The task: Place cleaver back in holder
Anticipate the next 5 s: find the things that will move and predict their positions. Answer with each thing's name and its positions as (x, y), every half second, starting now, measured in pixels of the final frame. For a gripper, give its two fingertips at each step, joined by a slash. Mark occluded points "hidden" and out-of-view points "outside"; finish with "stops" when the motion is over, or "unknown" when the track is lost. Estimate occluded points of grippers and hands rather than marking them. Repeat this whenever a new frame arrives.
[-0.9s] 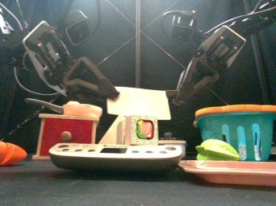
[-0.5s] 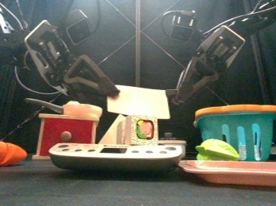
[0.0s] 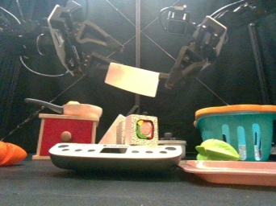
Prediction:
toy cleaver with black handle: (137, 80) (141, 76) (143, 82) (145, 92) (146, 103) (146, 106) (146, 108) (145, 109) (144, 109) (143, 109) (141, 109)
left gripper: (123, 48)/(116, 64) (100, 42)/(99, 56) (96, 51)/(93, 63) (92, 57)/(89, 68) (91, 60)/(88, 70) (91, 60)/(88, 71) stops
right gripper: (169, 87)/(166, 83) (166, 77)/(163, 74) (165, 80)/(162, 77) (164, 86)/(162, 83) (165, 95)/(163, 93) (165, 99)/(162, 96) (164, 101)/(161, 98) (163, 101)/(160, 99) (161, 101)/(158, 98) (160, 102)/(157, 99) (158, 101)/(155, 98)

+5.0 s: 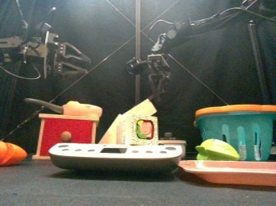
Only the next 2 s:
toy cleaver with black handle: (141, 109) (142, 110) (139, 110) (133, 113) (125, 120)
left gripper: (91, 62)/(88, 72) (91, 62)/(88, 72) (98, 79)/(92, 88) (97, 86)/(90, 95) (94, 85)/(88, 93)
right gripper: (158, 101)/(155, 98) (158, 102)/(156, 99) (153, 100)/(150, 97) (144, 102)/(141, 100) (145, 106)/(137, 106)

